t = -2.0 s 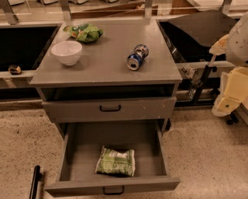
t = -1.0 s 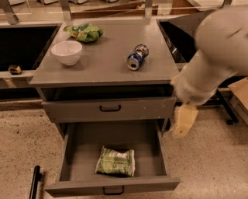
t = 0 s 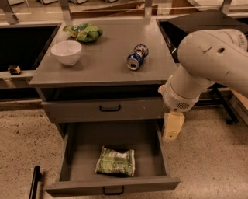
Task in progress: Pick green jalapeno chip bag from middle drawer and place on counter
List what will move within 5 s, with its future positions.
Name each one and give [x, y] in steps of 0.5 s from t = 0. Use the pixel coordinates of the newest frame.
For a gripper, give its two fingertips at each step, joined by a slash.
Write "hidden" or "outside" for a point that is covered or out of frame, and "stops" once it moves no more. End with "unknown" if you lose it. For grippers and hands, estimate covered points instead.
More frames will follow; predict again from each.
robot gripper with yellow fingers: [167, 140]/[159, 90] [158, 144]/[150, 98] [148, 149]/[141, 105] [141, 153]/[135, 111] [140, 156]/[138, 118] [138, 162]/[137, 127] [131, 168]/[128, 134] [125, 172]/[125, 139] [123, 170]/[123, 144] [122, 166]/[122, 148] [122, 162]/[122, 152]

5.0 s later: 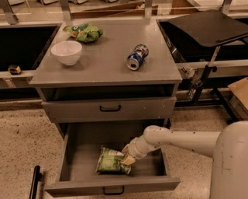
green jalapeno chip bag: [114, 161] [104, 164] [91, 175] [89, 176] [96, 171] [98, 161] [103, 132] [105, 105] [105, 99] [104, 87] [106, 62]
robot gripper with yellow fingers: [122, 162]/[122, 152] [113, 165]/[112, 155] [100, 174]/[97, 163] [101, 175]/[98, 163] [107, 170]/[105, 159] [110, 160]/[108, 149] [114, 132]/[112, 121] [115, 104]/[114, 92] [115, 98]/[115, 86] [115, 87]/[115, 76] [119, 66]/[122, 56]

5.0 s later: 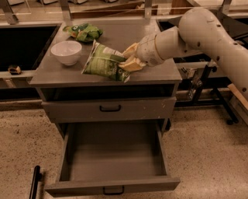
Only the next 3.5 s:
green jalapeno chip bag: [106, 62] [103, 50] [96, 47] [97, 52] [98, 57] [99, 60] stops
robot gripper with yellow fingers: [119, 66]/[122, 56] [115, 53]/[120, 44] [107, 49]/[111, 43] [105, 54]/[114, 39] [103, 59]/[117, 35] [101, 61]/[118, 33] [100, 58]/[115, 32] [103, 50]/[120, 21]

